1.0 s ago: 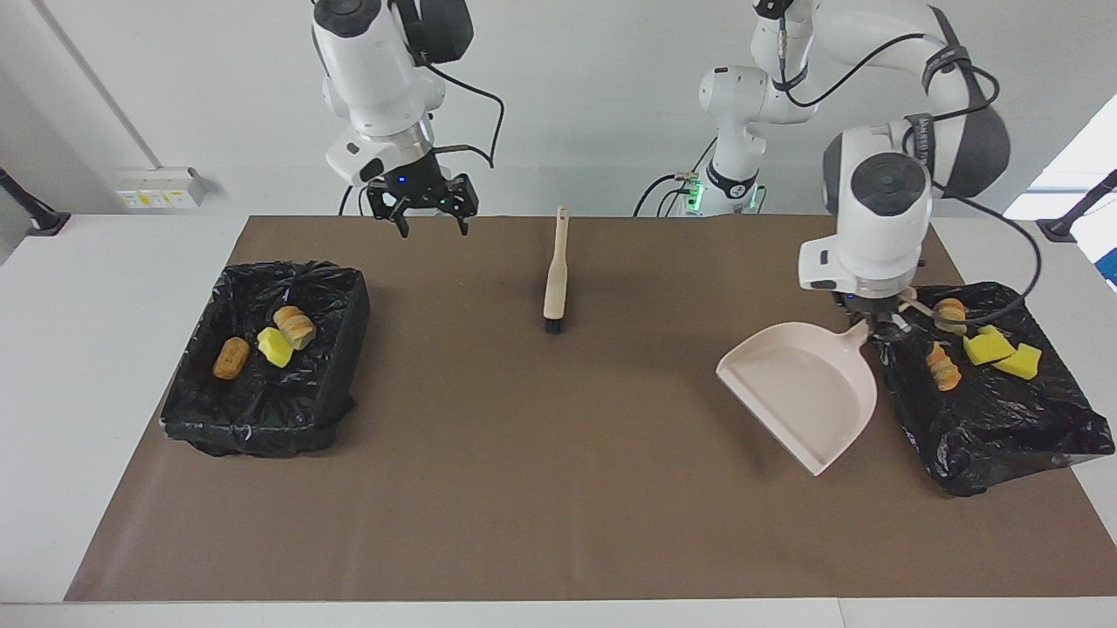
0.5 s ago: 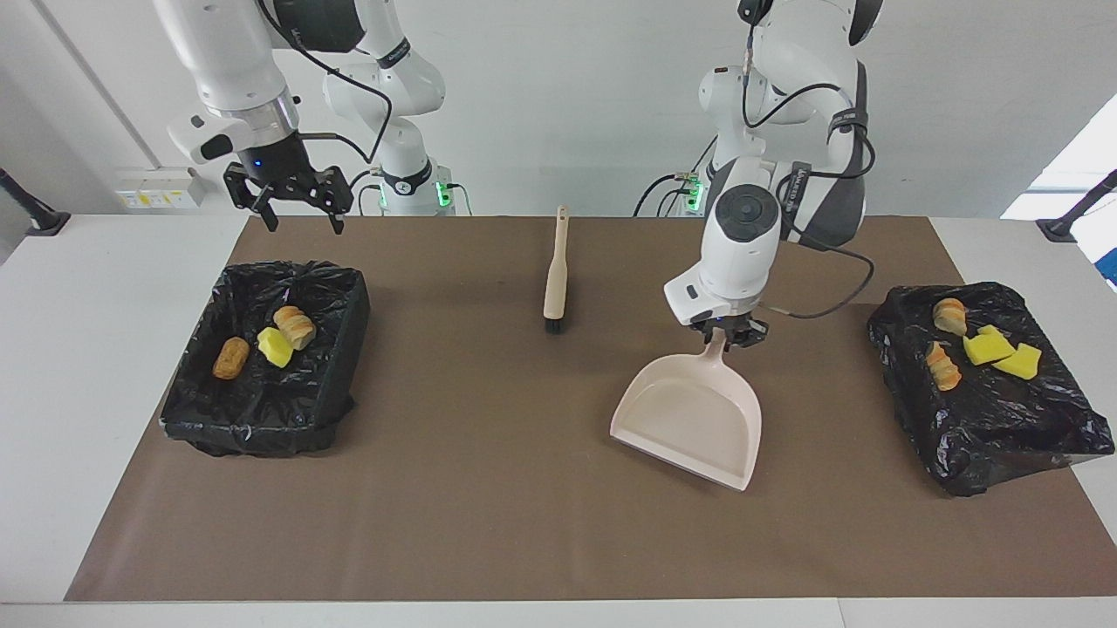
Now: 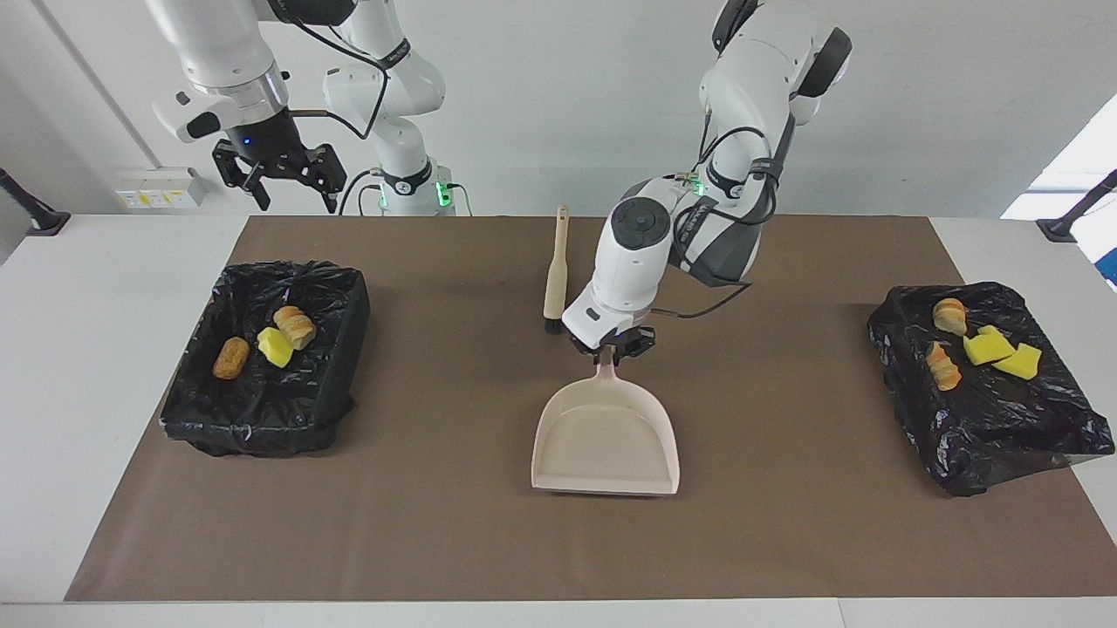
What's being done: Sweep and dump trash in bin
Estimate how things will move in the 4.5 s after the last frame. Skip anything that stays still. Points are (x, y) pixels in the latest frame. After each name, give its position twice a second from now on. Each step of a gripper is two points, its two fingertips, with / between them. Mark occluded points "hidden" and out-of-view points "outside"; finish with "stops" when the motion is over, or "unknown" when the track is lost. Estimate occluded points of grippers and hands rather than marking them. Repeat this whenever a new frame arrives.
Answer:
pale pink dustpan: (606, 429) (580, 446) stops
robot's left gripper: (598, 361)/(615, 362) (564, 382)/(580, 381) (552, 378)/(588, 377) (605, 338)/(658, 337) (752, 260)/(814, 260) (843, 185)/(907, 192) (848, 173)/(914, 180) (859, 174)/(925, 181) (865, 173)/(930, 180) (875, 174)/(940, 179)
robot's right gripper: (269, 206)/(331, 209) (262, 178)/(325, 181) stops

